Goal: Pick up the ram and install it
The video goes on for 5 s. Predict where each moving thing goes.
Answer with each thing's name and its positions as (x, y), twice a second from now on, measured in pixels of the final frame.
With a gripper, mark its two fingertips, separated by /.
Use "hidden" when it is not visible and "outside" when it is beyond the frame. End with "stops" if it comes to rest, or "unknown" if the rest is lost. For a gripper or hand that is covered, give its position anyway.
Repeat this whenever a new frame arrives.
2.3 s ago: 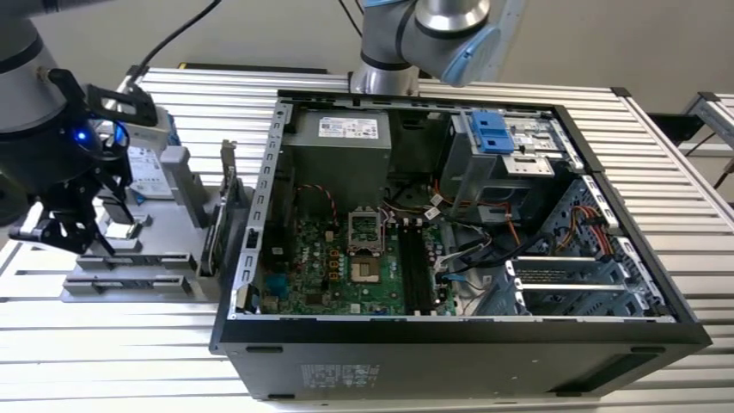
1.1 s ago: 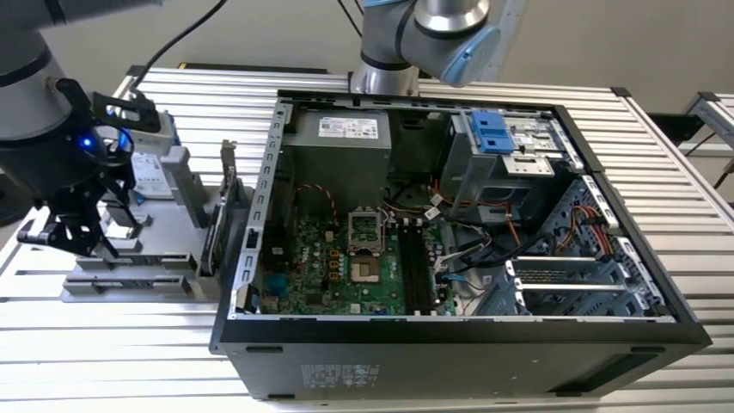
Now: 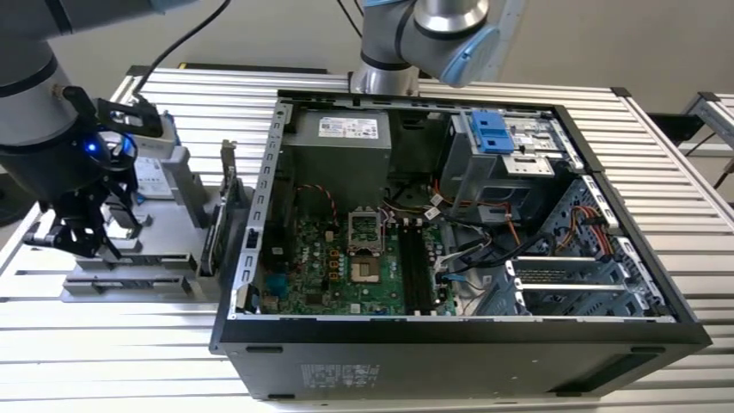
gripper: (133, 207)/(97, 268) (134, 210)/(99, 270) (136, 213)/(101, 272) (136, 215)/(102, 274) (136, 217)/(102, 278) (135, 222)/(100, 283) (135, 225)/(102, 287) (135, 228)/(105, 289) (134, 230)/(108, 291) stops

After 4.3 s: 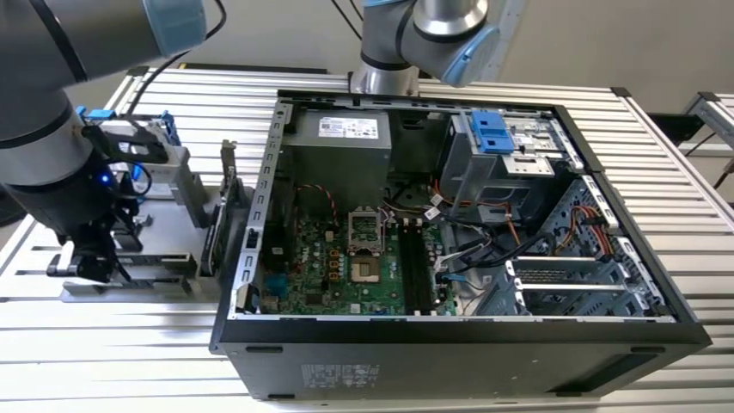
gripper: (134, 231)/(110, 292) (134, 232)/(111, 293) (134, 233)/(112, 294) (135, 234)/(112, 295) (135, 237)/(113, 298) (136, 240)/(113, 302) (137, 243)/(114, 305) (138, 245)/(116, 306) stops

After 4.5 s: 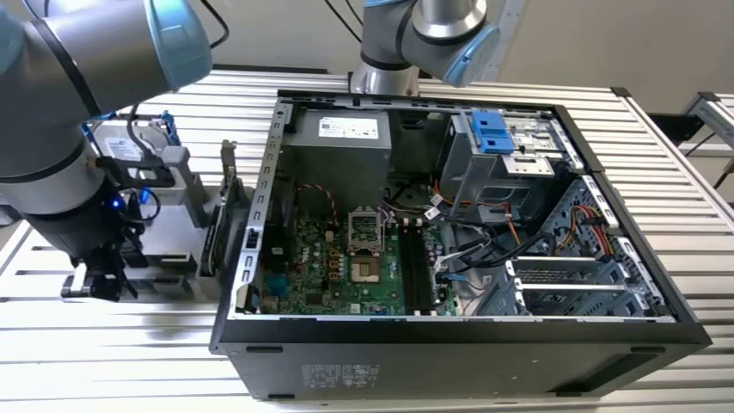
gripper: (140, 248)/(119, 309) (140, 249)/(120, 310) (141, 250)/(120, 311) (141, 251)/(120, 312) (141, 251)/(120, 312) (141, 251)/(120, 312) (141, 251)/(120, 312) (135, 285)/(135, 285) stops

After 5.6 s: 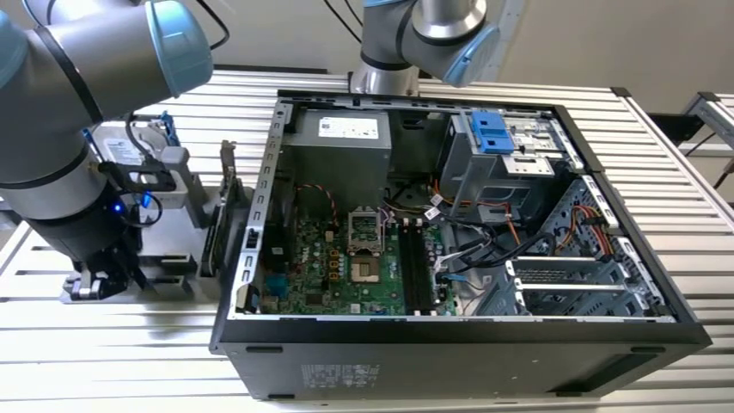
RAM stick: (125, 283) (124, 283) (123, 281) (122, 279) (120, 277) (119, 275) (117, 273) (116, 271) (114, 269) stops
gripper: (135, 285)/(135, 285) (134, 284)/(134, 284) (133, 282)/(133, 282) (131, 280)/(131, 280) (130, 279)/(130, 279) (128, 277)/(128, 277) (127, 275)/(127, 275) (125, 273)/(125, 273) (124, 271)/(124, 271) stops

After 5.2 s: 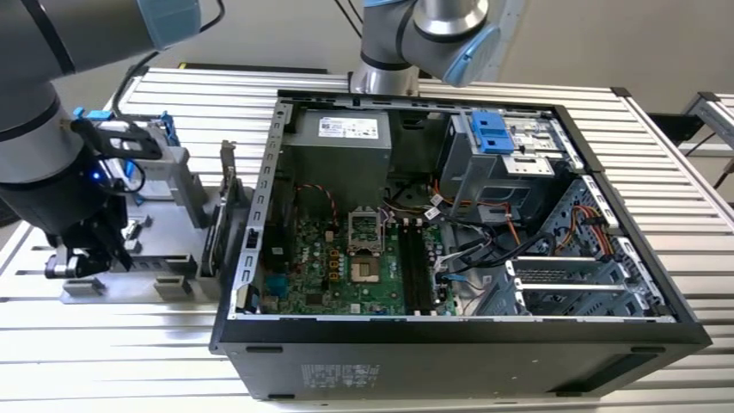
RAM stick: (110, 264) (108, 262) (107, 260) (105, 258) (103, 256) (102, 254) (100, 251) (98, 249) (97, 247) stops
gripper: (120, 266)/(120, 266) (119, 264)/(119, 264) (117, 261)/(117, 261) (115, 259)/(115, 259) (113, 257)/(113, 257) (111, 254)/(111, 254) (109, 252)/(109, 252) (108, 250)/(108, 250) (106, 248)/(106, 248) stops

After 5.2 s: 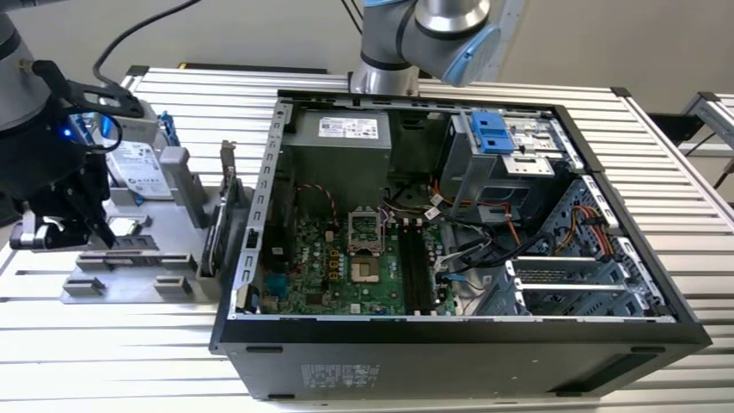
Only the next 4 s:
RAM stick: (93, 242) (91, 240) (90, 238) (88, 235) (86, 233) (84, 230) (83, 228) stops
gripper: (103, 243)/(103, 243) (100, 240)/(100, 240) (98, 237)/(98, 237) (96, 235)/(96, 235) (95, 232)/(95, 232) (93, 230)/(93, 230) (91, 228)/(91, 228) (89, 225)/(89, 225) (88, 223)/(88, 223)

